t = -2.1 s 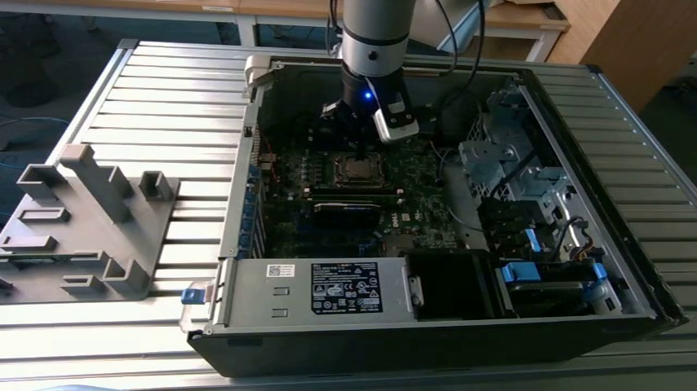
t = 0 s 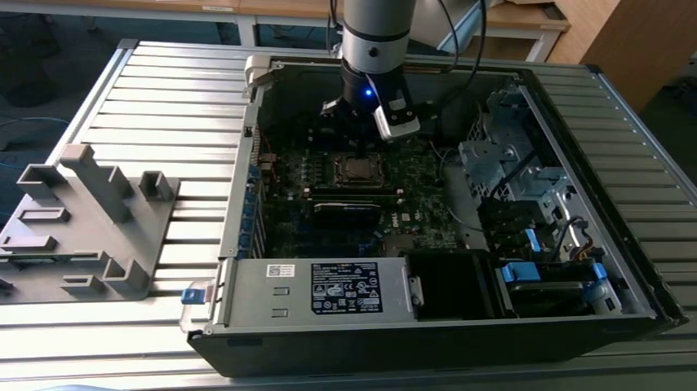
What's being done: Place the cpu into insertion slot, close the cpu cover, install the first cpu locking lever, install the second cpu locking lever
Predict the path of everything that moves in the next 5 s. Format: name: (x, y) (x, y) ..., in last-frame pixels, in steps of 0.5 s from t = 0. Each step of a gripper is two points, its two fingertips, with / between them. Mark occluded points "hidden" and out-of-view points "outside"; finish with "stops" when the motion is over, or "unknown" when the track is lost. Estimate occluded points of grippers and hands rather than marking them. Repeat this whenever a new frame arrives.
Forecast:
gripper: (364, 154)/(363, 154) (364, 156)/(364, 156) (364, 158)/(364, 158) (365, 161)/(364, 161) (365, 164)/(365, 164) (366, 165)/(366, 165) (367, 167)/(366, 167) (367, 169)/(367, 169) (367, 171)/(366, 170) (363, 171)/(362, 171) (358, 172)/(358, 172)

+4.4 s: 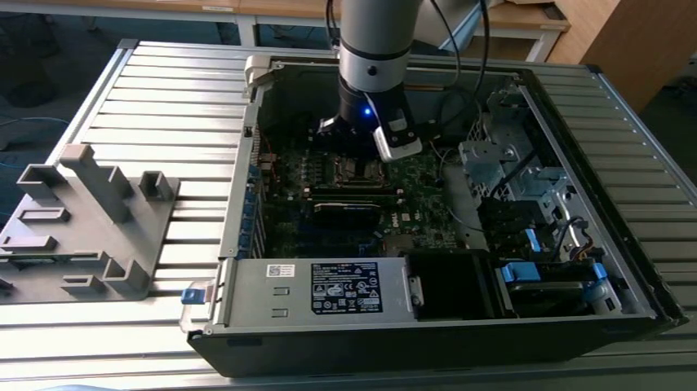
gripper: (364, 171)/(363, 171) (359, 172)/(359, 172) (356, 173)/(356, 173) (356, 176)/(356, 176) (356, 176)/(355, 176) (356, 176)/(355, 176) (355, 176)/(355, 176) (353, 177)/(353, 177) (351, 180)/(351, 180) stops

